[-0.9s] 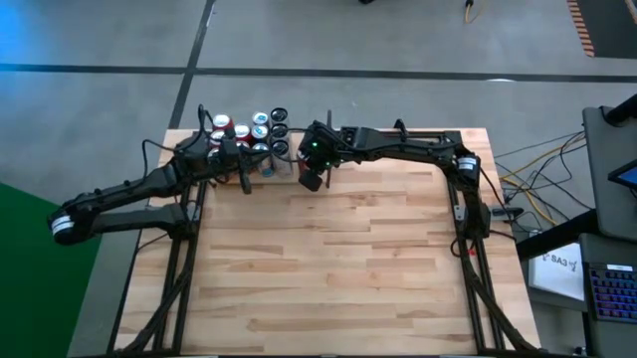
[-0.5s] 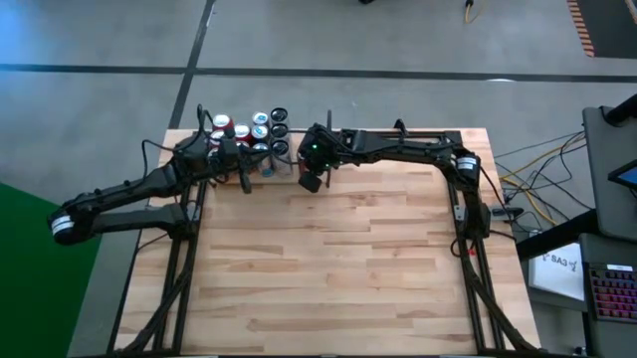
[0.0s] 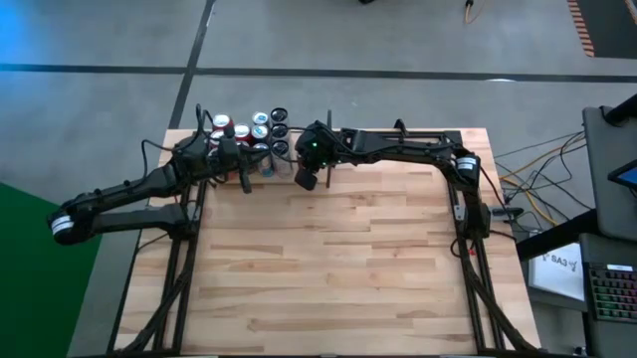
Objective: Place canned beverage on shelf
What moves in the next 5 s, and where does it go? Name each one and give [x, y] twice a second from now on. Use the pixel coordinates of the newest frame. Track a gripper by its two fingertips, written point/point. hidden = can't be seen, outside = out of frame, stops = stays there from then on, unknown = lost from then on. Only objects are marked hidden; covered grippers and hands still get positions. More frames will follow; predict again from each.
robot's left gripper: [270, 151]/[270, 151] [270, 158]/[270, 158] [273, 163]/[273, 163] [275, 162]/[275, 162] [276, 163]/[276, 163] [276, 163]/[276, 163] [276, 163]/[276, 163] [276, 163]/[276, 163] [277, 164]/[277, 164] [269, 206]/[269, 206] [241, 208]/[241, 208]
robot's right gripper: [299, 161]/[299, 161] [302, 155]/[302, 155] [311, 153]/[311, 153] [313, 147]/[313, 147] [313, 150]/[313, 150] [319, 156]/[319, 156] [316, 165]/[316, 165] [308, 163]/[308, 163] [300, 166]/[300, 166] [306, 211]/[306, 211] [346, 219]/[346, 219]

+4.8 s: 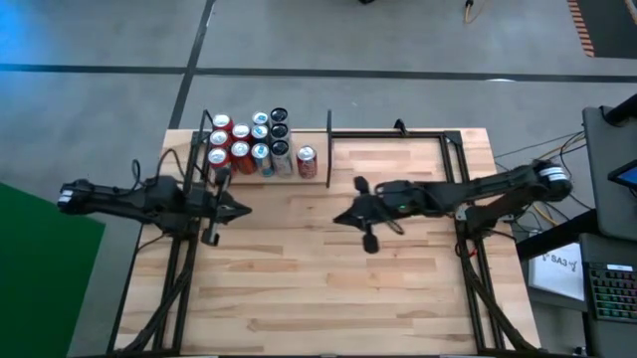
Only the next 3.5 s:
robot's left gripper: [253, 211]/[253, 211] [230, 203]/[230, 203] [237, 204]/[237, 204] [248, 206]/[248, 206] [251, 199]/[251, 199] stops
robot's right gripper: [330, 221]/[330, 221] [364, 216]/[364, 216] [386, 213]/[386, 213] [401, 212]/[401, 212] stops

